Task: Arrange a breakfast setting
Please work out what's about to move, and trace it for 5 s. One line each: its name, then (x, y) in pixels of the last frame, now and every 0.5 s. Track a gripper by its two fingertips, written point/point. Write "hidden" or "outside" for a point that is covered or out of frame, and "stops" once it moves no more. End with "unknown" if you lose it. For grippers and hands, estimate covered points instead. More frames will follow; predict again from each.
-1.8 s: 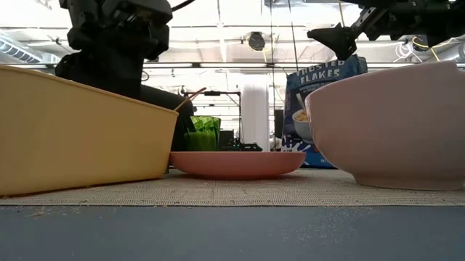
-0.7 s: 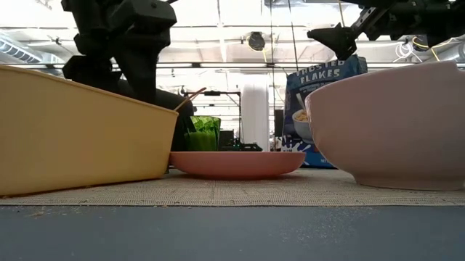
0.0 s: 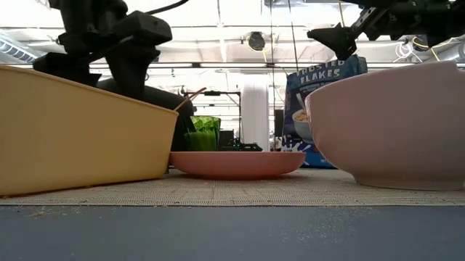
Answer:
dark red apple: hidden hidden hidden hidden (136, 41) (219, 7) (234, 31) (245, 39) (256, 47) (266, 53) (268, 51)
robot's left gripper: (104, 109)/(140, 100) (109, 113)/(149, 102) (89, 135)/(129, 129) (94, 122)/(122, 115) (126, 37)/(154, 11) (211, 0)/outside (228, 24)/(246, 3) (229, 37)/(244, 20) (236, 47)/(250, 30) (261, 47)/(273, 29) (264, 41)/(276, 23)
robot's right gripper: outside/(309, 32) outside/(309, 32) outside/(309, 33) outside/(309, 33) outside/(307, 12) outside outside (265, 25)/outside (262, 27)/outside (270, 55)/(258, 7) (270, 66)/(257, 20)

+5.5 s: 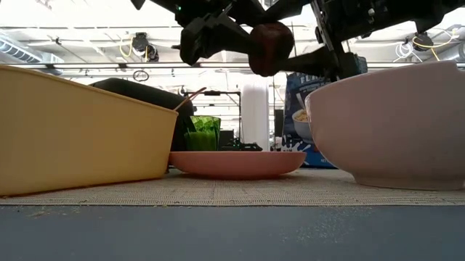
dark red apple: (271, 49) (271, 49) (271, 49) (271, 49) (270, 50) (270, 52) (270, 56) (271, 57) (271, 57) (275, 62) (280, 68)
robot's left gripper: (266, 36)/(278, 18) (267, 36)/(279, 17) (266, 38)/(280, 14) (265, 39)/(281, 13) (264, 44)/(278, 19) (262, 47)/(277, 22) (260, 55)/(276, 28) (260, 55)/(276, 28) (261, 54)/(276, 27) (261, 53)/(276, 25) (252, 60)/(268, 33)
robot's right gripper: (269, 66)/(257, 26) (267, 59)/(258, 27) (267, 59)/(258, 28) (267, 59)/(258, 28) (267, 60)/(258, 28) (267, 60)/(258, 28) (268, 64)/(259, 32) (268, 63)/(259, 31) (268, 63)/(259, 32) (270, 68)/(264, 40) (272, 71)/(269, 47)

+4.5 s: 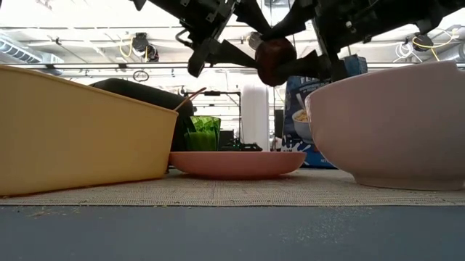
dark red apple: (275, 62) (280, 68) (280, 77) (282, 101) (287, 121) (297, 136) (307, 150) (307, 149) (309, 149) (312, 152) (311, 152)
robot's left gripper: (261, 53)/(276, 25) (252, 60)/(268, 33) (224, 45)/(242, 19) (223, 41)/(239, 19) stops
robot's right gripper: (270, 68)/(264, 40) (272, 71)/(269, 47) (268, 75)/(271, 59) (271, 98)/(276, 89) (274, 114)/(276, 109) (281, 126)/(280, 123) (295, 142)/(292, 138) (299, 143)/(296, 139) (296, 140)/(294, 135) stops

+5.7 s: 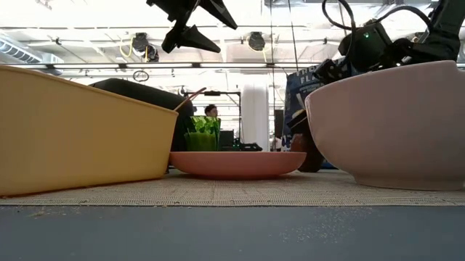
metal spoon with pink handle: (166, 117) (166, 117) (166, 117) (166, 117) (166, 117) (166, 117) (166, 117) (167, 117) (167, 117) (166, 115) (166, 107)
robot's left gripper: (223, 41)/(238, 19) (223, 41)/(238, 19) (225, 38)/(240, 16) (229, 33)/(244, 9) (231, 30)/(246, 4) (235, 22)/outside (197, 63)/(204, 53) (188, 82)/(194, 79) (187, 98)/(191, 101) stops
robot's right gripper: (289, 128)/(288, 124) (288, 89)/(288, 92) (297, 42)/(294, 61) (299, 40)/(296, 59) (299, 40)/(296, 59) (299, 39)/(296, 60) (299, 40)/(296, 61) stops

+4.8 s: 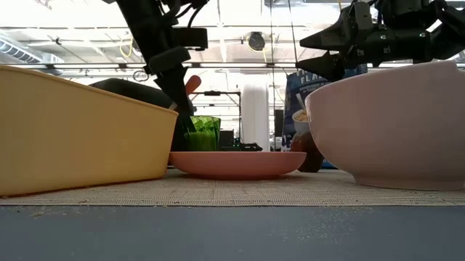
metal spoon with pink handle: (166, 114) (166, 98) (177, 61) (211, 11) (234, 0) (256, 0) (266, 0) (275, 0) (282, 0) (274, 0) (280, 0)
robot's left gripper: (189, 99)/(189, 99) (189, 84)/(189, 84) (188, 47)/(188, 47) outside outside outside outside outside outside outside outside
robot's right gripper: (299, 43)/(296, 63) (299, 42)/(296, 63) (299, 41)/(296, 63) (299, 38)/(297, 66) (298, 3)/(290, 40) outside/(271, 32) outside/(266, 13) outside/(268, 16) outside/(268, 18) outside/(269, 20) outside/(270, 21)

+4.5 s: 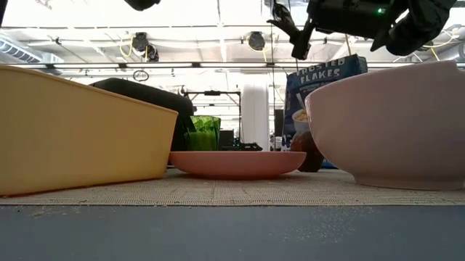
metal spoon with pink handle: (274, 0) (280, 0) (279, 1) (279, 1) (280, 1) (282, 1) (308, 7) (388, 27) (442, 48) hidden hidden
robot's right gripper: outside/(269, 20) outside/(270, 21) outside/(271, 16) (276, 4)/(275, 8) (275, 4)/(275, 5) (275, 4)/(275, 5) (288, 8)/(288, 9) (332, 27)/(332, 28) (407, 58)/(408, 58) (435, 91)/(436, 92) (421, 117)/(422, 117)

